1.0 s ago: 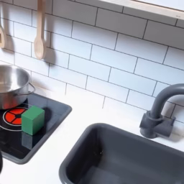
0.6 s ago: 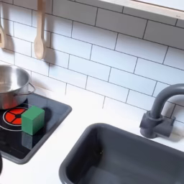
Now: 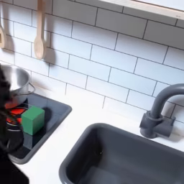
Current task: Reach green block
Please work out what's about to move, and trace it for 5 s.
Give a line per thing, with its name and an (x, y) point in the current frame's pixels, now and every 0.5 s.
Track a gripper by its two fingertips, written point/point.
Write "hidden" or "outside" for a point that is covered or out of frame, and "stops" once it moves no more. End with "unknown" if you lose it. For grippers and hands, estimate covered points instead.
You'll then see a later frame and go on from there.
black robot gripper: outside (0, 172)/(12, 180) (0, 147)/(19, 159) (0, 125)/(30, 138) (0, 115)/(31, 127) (0, 108)/(30, 118) (1, 104)/(31, 114) (5, 107)/(36, 115) (13, 108)/(41, 116) (17, 111)/(44, 121) (18, 115)/(44, 125)

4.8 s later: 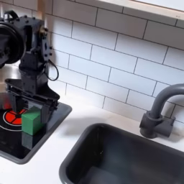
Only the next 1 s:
black robot gripper: (17, 113)/(44, 123) (18, 118)/(44, 128) (16, 121)/(42, 131)

